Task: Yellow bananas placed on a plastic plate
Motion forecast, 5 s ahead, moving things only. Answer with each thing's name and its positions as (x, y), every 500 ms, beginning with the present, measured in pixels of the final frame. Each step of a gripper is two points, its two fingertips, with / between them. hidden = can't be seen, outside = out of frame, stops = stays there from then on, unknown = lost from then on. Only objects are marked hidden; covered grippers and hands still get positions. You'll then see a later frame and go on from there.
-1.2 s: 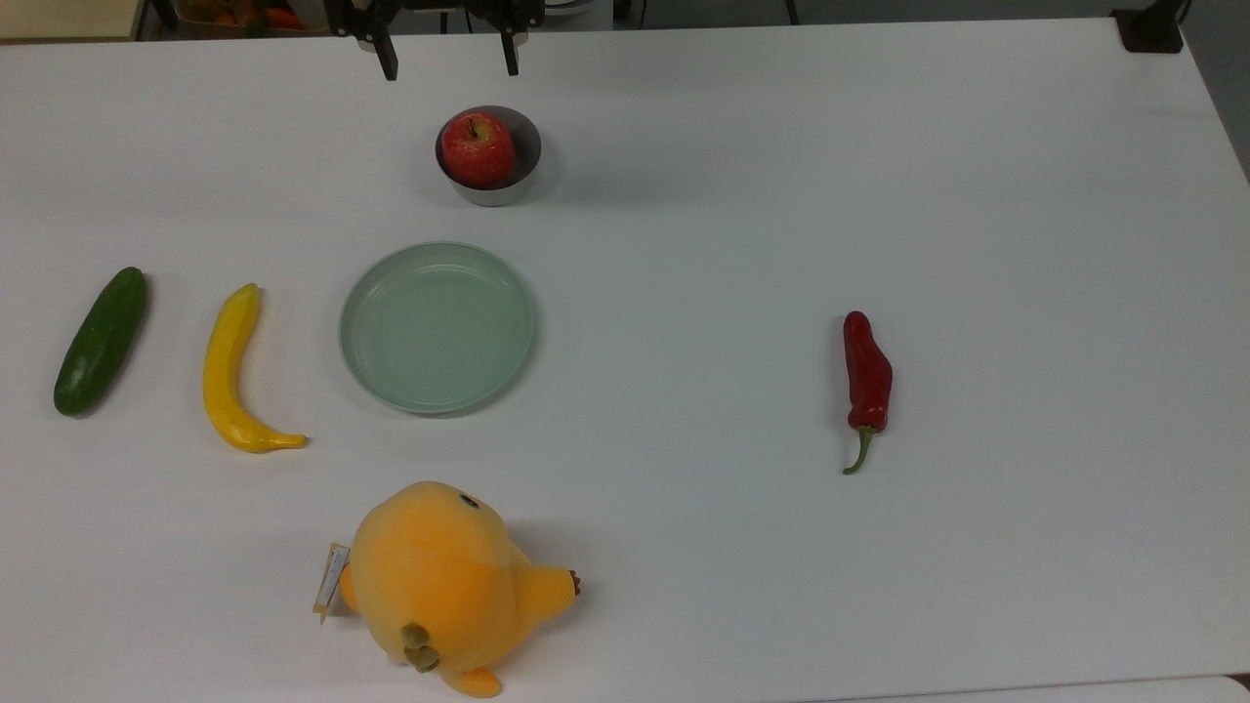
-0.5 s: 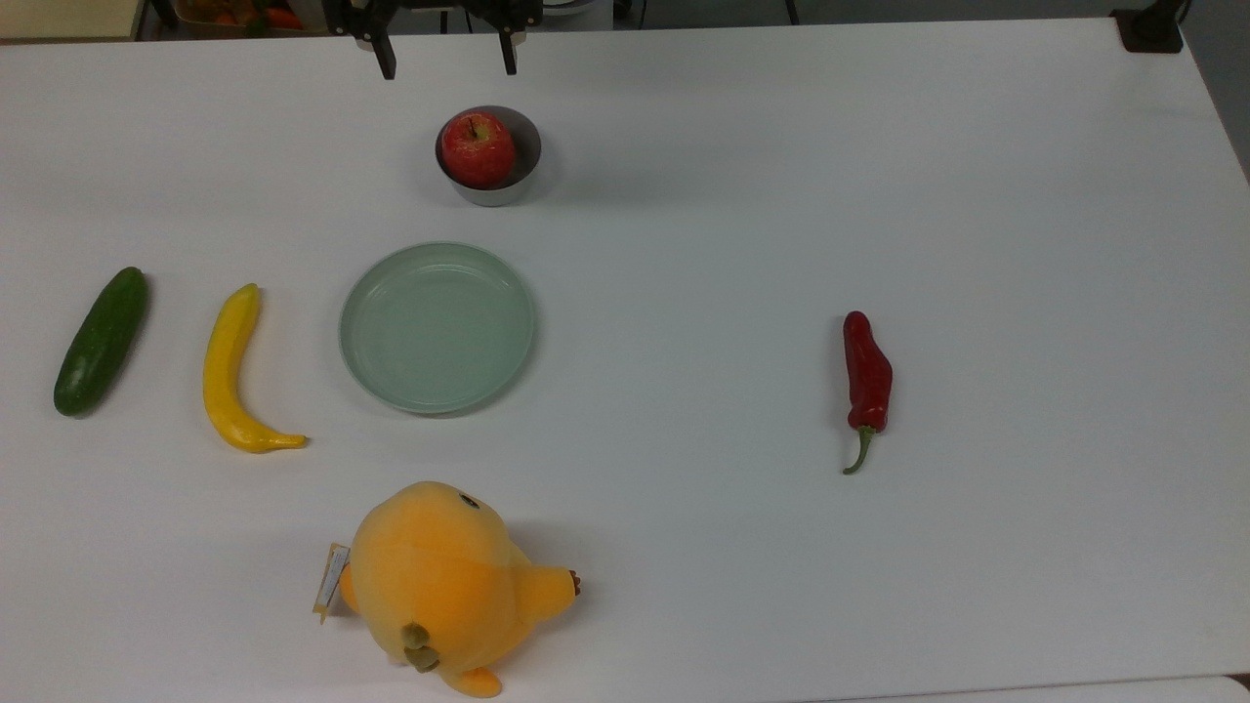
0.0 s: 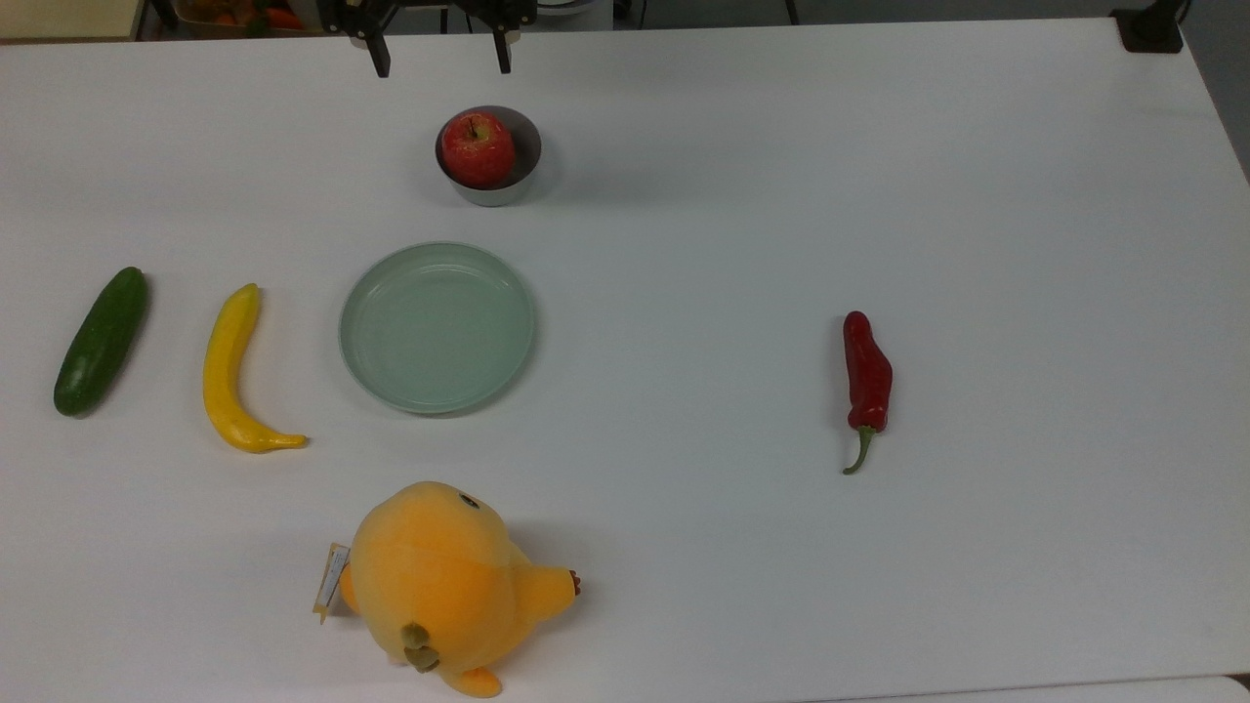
yellow banana: (234, 383) (234, 383) (234, 383) (234, 383) (234, 383) (234, 383) (234, 383) (240, 383) (253, 385) (215, 367) (256, 321)
gripper: (387, 70)/(498, 67) (250, 104)/(365, 112) (126, 168)/(236, 183) (145, 228)/(246, 241) (180, 265)/(273, 275) (193, 302)/(283, 311) (198, 316)/(278, 325) (212, 322)/(271, 327) (227, 325)/(257, 328) (201, 318)/(232, 322) (201, 247)/(236, 251)

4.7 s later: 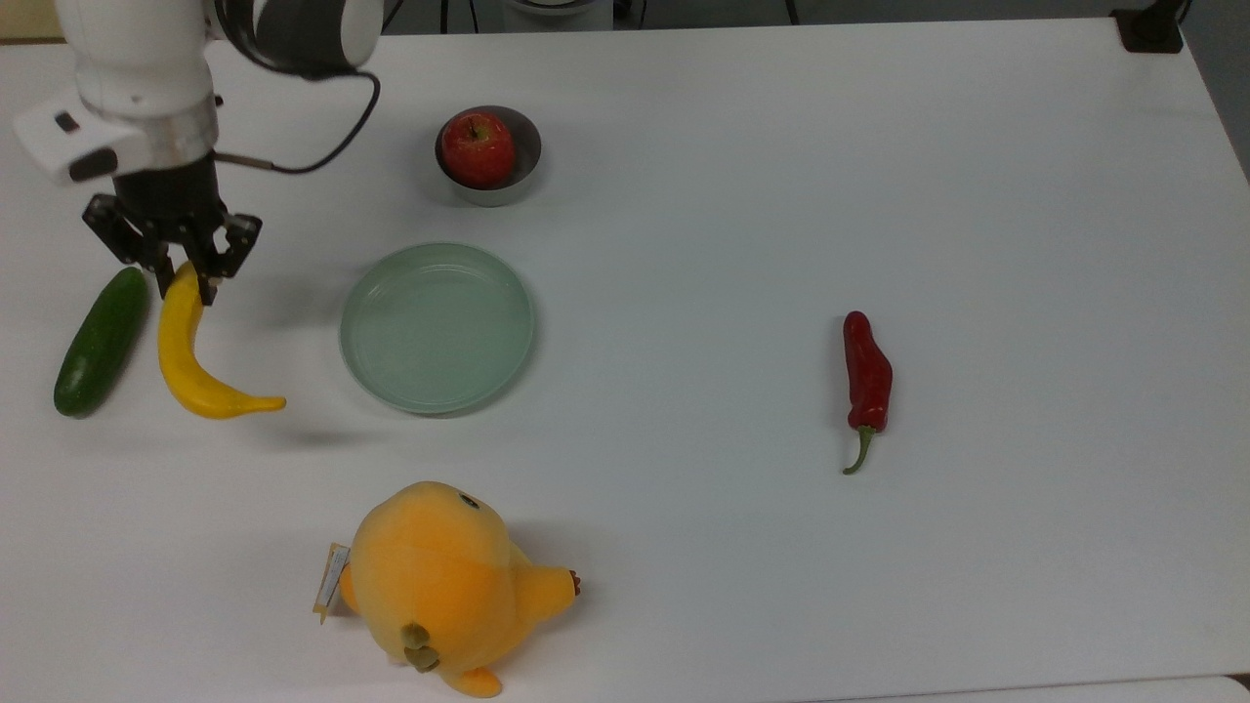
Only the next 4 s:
yellow banana: (195, 357) (302, 295) (417, 302) (440, 330) (432, 335) stops
gripper: (174, 296)/(208, 300) (269, 226)/(303, 228) (388, 230)/(418, 233) (420, 265)/(448, 272) (407, 267)/(445, 278) (374, 236)/(457, 260) (394, 90)/(490, 108) (466, 35)/(568, 40) (439, 41)/(545, 41)

